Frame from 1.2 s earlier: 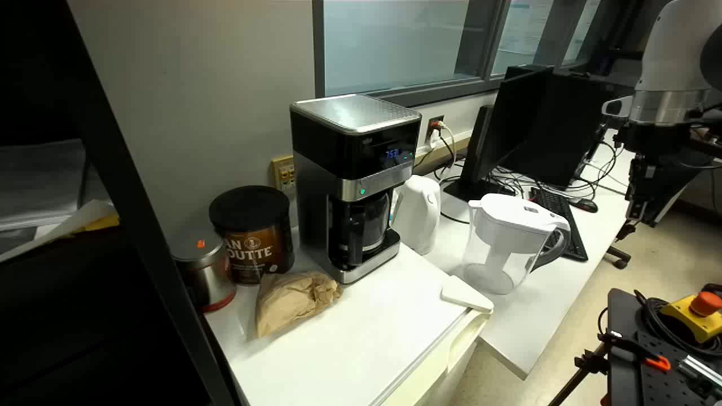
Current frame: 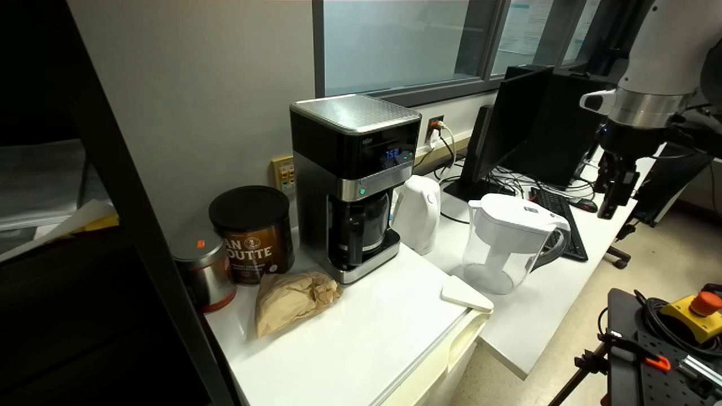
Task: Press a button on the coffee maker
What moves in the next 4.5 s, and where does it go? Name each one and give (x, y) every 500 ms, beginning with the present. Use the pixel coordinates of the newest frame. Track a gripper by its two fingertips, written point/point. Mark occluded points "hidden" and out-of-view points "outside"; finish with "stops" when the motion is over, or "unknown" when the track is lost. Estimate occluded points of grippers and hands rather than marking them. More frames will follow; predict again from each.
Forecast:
gripper: (600, 193)/(604, 217) (567, 187)/(574, 215) (527, 191)/(529, 201) (489, 183)/(489, 183) (453, 174)/(453, 174) (434, 170)/(434, 170) (423, 168)/(423, 169) (416, 167)/(416, 168) (410, 167)/(410, 168) (408, 169)/(408, 169)

